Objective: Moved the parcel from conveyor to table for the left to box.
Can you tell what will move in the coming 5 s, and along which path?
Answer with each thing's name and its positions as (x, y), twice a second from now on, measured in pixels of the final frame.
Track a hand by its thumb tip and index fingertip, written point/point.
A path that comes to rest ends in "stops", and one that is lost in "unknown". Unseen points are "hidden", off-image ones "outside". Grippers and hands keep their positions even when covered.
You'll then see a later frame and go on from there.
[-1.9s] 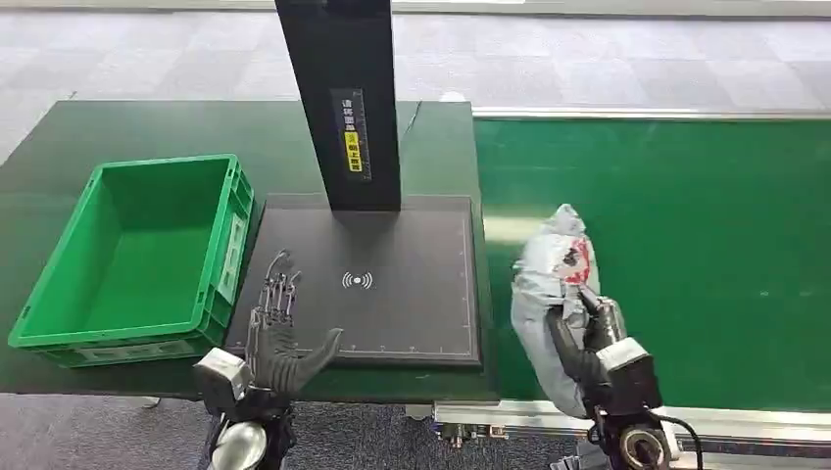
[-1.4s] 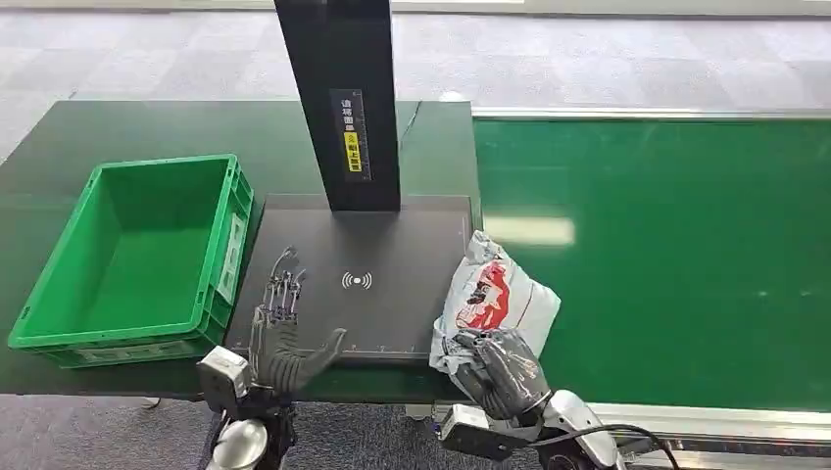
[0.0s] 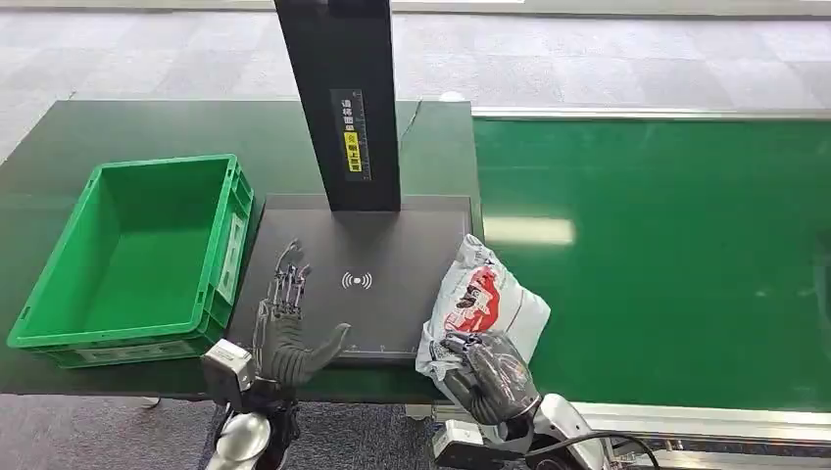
white plastic parcel with red print: (483, 317) (471, 324) (459, 332) (448, 340) (437, 348) (435, 353) (435, 357) (438, 363) (441, 368) stops
white plastic parcel with red print: hidden (829, 306) (829, 306) (829, 306) (829, 306) (829, 306) (829, 306) (826, 306) (820, 306) (813, 306) (803, 307)
left robot hand: (347, 325)/(297, 240) (349, 325)/(300, 240) (350, 324)/(301, 240) (350, 323)/(300, 239) (349, 322)/(300, 238) (348, 324)/(298, 241) (346, 326)/(296, 246) (377, 359)/(345, 272) (416, 400)/(407, 303) (447, 436)/(459, 334) (443, 436)/(466, 355)
right robot hand: (448, 371)/(444, 340) (425, 388)/(416, 357) (410, 399)/(399, 368) (400, 407)/(388, 375) (390, 415)/(377, 382) (397, 412)/(387, 348) (407, 405)/(401, 305) (423, 389)/(437, 282) (441, 371)/(479, 265) (457, 359)/(515, 254) (462, 365)/(522, 263)

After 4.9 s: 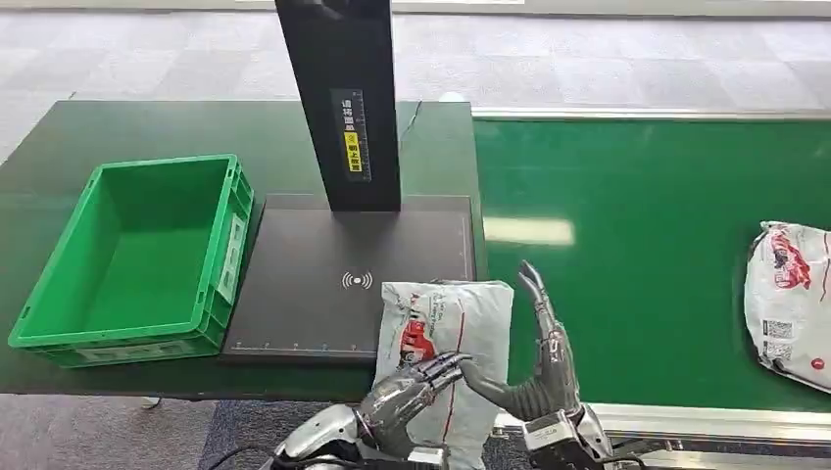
white plastic parcel with red print: (441, 375) (431, 371) (426, 376) (424, 378) (427, 378) (427, 379) (423, 376) (420, 373) (422, 377) (434, 391) (433, 394)
white plastic parcel with red print: (805, 306) (793, 309) (784, 311) (775, 312) (766, 314) (757, 315) (748, 314) (740, 313) (734, 312) (726, 316) (715, 314)
left robot hand: (444, 451)/(470, 357) (439, 379)/(451, 348) (435, 369)/(442, 358) (433, 376)/(448, 354) (431, 385)/(456, 350) (428, 384)/(449, 341) (423, 371)/(424, 309) (416, 360)/(402, 285) (405, 356)/(396, 287) (422, 369)/(441, 316) (418, 369)/(433, 330)
right robot hand: (462, 365)/(523, 262) (460, 366)/(519, 264) (458, 367)/(519, 264) (458, 366)/(517, 263) (454, 355)/(512, 255) (454, 354)/(510, 255) (454, 357)/(509, 257) (453, 359)/(508, 258) (452, 358)/(508, 257) (448, 351)/(500, 251) (447, 354)/(499, 254)

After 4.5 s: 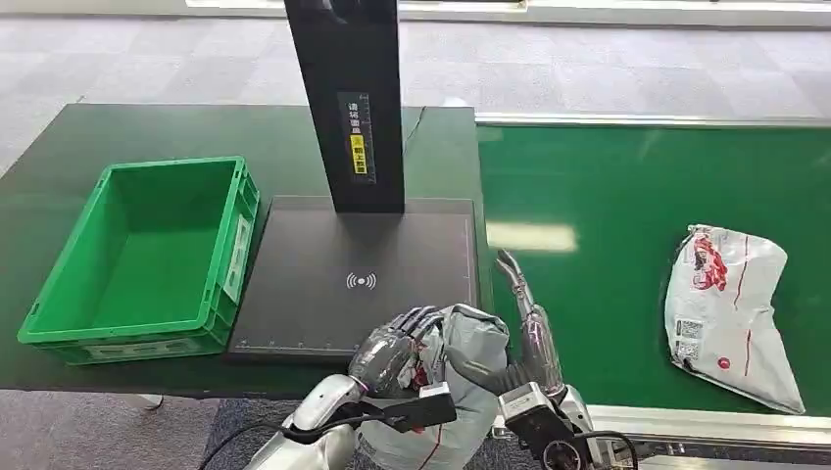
white plastic parcel with red print: (434, 391) (433, 394) (422, 386) (361, 319) (230, 190) (107, 91) (107, 114) (103, 149) (101, 182) (111, 191) (109, 194)
white plastic parcel with red print: (726, 316) (715, 314) (706, 312) (698, 311) (689, 310) (680, 310) (669, 309) (658, 306) (650, 306) (641, 306) (632, 306)
left robot hand: (422, 369)/(441, 316) (418, 369)/(433, 330) (401, 362)/(410, 331) (331, 318)/(333, 278) (200, 222)/(183, 171) (86, 132)/(30, 81) (85, 121)/(39, 76) (93, 115)/(71, 79) (96, 133)/(66, 92) (125, 150)/(77, 73) (218, 242)/(174, 172)
right robot hand: (448, 351)/(500, 251) (447, 354)/(499, 254) (448, 359)/(500, 258) (453, 366)/(504, 265) (457, 369)/(509, 270) (460, 370)/(515, 272) (462, 374)/(518, 275) (465, 381)/(520, 280) (459, 381)/(511, 280) (467, 377)/(514, 277) (486, 372)/(507, 272)

